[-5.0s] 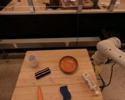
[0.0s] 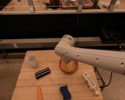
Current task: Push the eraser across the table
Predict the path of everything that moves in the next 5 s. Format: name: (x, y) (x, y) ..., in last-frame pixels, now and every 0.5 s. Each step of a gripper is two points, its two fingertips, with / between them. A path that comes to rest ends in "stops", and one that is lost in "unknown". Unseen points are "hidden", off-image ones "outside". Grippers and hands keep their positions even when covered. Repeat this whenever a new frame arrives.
robot's right gripper: (69, 69)/(62, 56) (67, 69)/(59, 56) (65, 69)/(57, 57) (64, 69)/(56, 57) (64, 69)/(56, 57) (63, 69)/(55, 57) (62, 69)/(55, 57) (62, 69)/(54, 57) (61, 69)/(54, 57) (61, 69)/(53, 58) (60, 69)/(52, 58)

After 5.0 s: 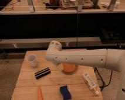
robot's right gripper: (60, 69)/(52, 58) (59, 69)/(52, 58) (59, 70)/(51, 58) (58, 69)/(51, 59) (57, 69)/(51, 60) (55, 67)/(53, 64) (55, 69)/(53, 66) (55, 70)/(53, 67) (54, 71)/(52, 68) (53, 71)/(51, 69) (52, 72)/(50, 69)

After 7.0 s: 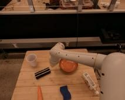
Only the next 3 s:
black eraser with white stripes: (43, 73) (43, 73) (43, 73) (43, 73) (42, 74) (41, 75) (39, 75)
robot's right gripper: (51, 66)/(50, 66) (49, 67)/(49, 67) (49, 68)/(49, 68) (50, 68)/(49, 68) (49, 69)/(48, 69) (47, 71)/(47, 70) (46, 72)/(45, 71)

